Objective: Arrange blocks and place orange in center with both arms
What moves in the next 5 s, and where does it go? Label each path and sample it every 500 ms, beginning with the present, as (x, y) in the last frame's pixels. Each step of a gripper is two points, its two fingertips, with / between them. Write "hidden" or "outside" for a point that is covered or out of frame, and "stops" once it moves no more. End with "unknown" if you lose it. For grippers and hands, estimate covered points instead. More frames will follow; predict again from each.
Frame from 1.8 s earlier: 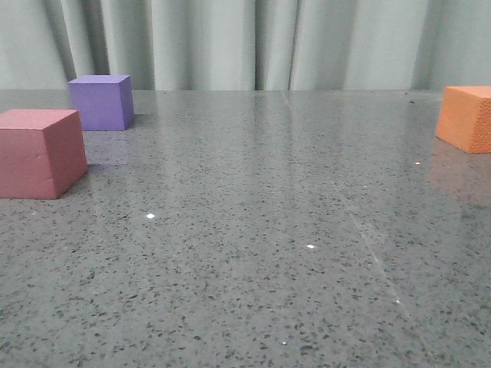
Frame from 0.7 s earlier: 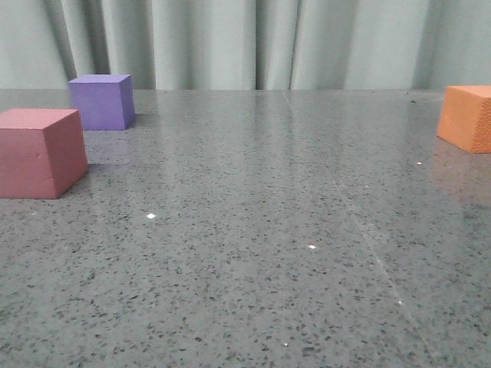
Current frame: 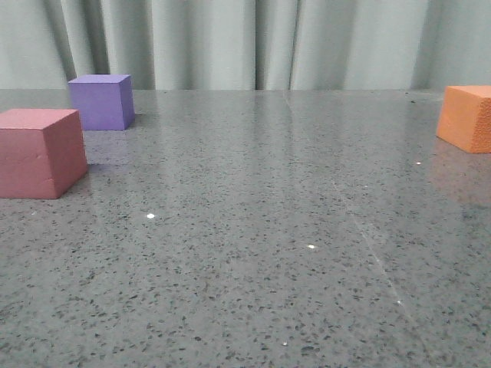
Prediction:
orange foam block: (483, 119) (483, 119) (483, 119) (483, 119) (483, 119) (483, 119) (483, 119) (473, 112) (438, 80) (334, 77) (254, 95)
robot's right gripper: outside outside outside outside (462, 43)/outside (460, 75)/outside (448, 115)/outside (454, 120)/outside (433, 95)/(477, 97) (294, 58)/(337, 64) (215, 107)/(257, 110)

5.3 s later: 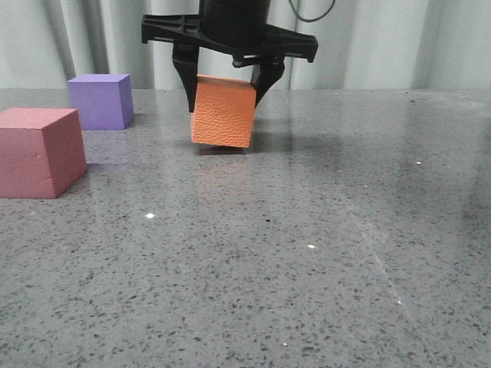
orange foam block: (223, 111) (217, 120) stops
robot's right gripper: (200, 108)/(243, 112) (193, 106)/(246, 112) (232, 40)/(282, 40) outside outside outside outside outside outside outside outside

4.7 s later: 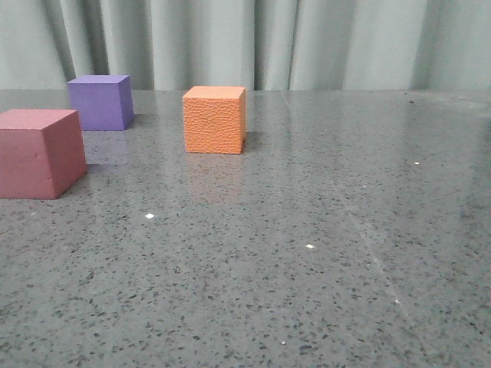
orange foam block: (215, 119) (215, 119) (215, 119) (215, 119) (215, 119) (215, 119) (215, 119) (215, 119) (215, 119) (215, 120) (155, 102)
robot's left gripper: outside outside outside outside outside outside outside outside (200, 72)/(257, 64) (210, 104)/(250, 100) (193, 35)/(226, 29)

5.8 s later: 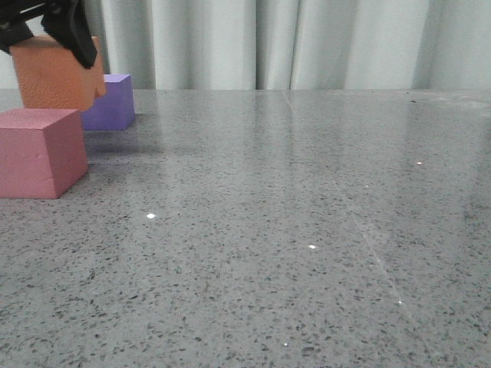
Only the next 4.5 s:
orange foam block: (58, 73) (71, 110) (76, 120) stops
robot's left gripper: (59, 56)/(95, 52) (72, 94)/(106, 90) (72, 105)/(124, 99) (44, 43)/(109, 31) outside outside outside outside outside outside

